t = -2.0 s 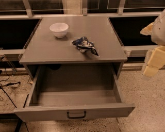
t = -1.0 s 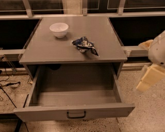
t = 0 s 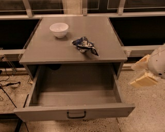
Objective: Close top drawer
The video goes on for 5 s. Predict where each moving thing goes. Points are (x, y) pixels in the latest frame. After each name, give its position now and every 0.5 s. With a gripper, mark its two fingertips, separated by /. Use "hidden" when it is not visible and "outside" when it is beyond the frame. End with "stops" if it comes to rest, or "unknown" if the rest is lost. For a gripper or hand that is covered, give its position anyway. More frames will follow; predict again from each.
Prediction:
robot gripper with yellow fingers: (132, 68)/(130, 84) (131, 74)/(131, 84) (131, 80)/(131, 83) (129, 90)/(129, 93) (126, 94)/(126, 96) (124, 98)/(124, 101) (123, 106)/(123, 108) (118, 115)/(119, 117) (113, 120)/(113, 122) (109, 121)/(109, 123) (108, 119)/(108, 121)

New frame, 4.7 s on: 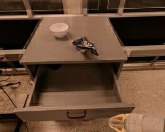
grey drawer with black handle: (75, 93) (75, 93) (75, 93) (75, 92) (75, 90) (75, 88) (75, 86) (75, 83) (75, 80) (75, 78) (75, 77)
robot gripper with yellow fingers: (109, 121)/(109, 123) (108, 118)/(108, 120) (106, 114)/(106, 116) (103, 112)/(103, 113) (102, 109)/(102, 111) (101, 105)/(101, 107) (99, 102)/(99, 104) (97, 96)/(97, 97) (95, 89)/(95, 91) (94, 85)/(94, 86) (93, 82)/(93, 84)

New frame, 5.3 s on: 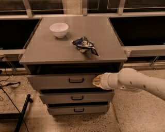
robot gripper with yellow fingers: (93, 81)/(93, 83) (93, 80)/(93, 82) (93, 80)/(93, 81) (95, 79)/(95, 81) (97, 79)/(97, 81) (99, 78)/(99, 80) (101, 78)/(101, 79) (100, 78)/(100, 79) (100, 78)/(100, 79) (100, 76)/(100, 89) (101, 76)/(100, 95)

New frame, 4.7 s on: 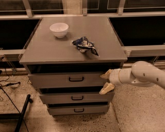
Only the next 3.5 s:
robot gripper with yellow fingers: (100, 76)/(100, 93) (101, 76)/(100, 96) (102, 72)/(102, 97) (104, 67)/(103, 98) (105, 68)/(104, 100) (107, 71)/(110, 104) (109, 73)/(116, 107) (110, 75)/(120, 109)

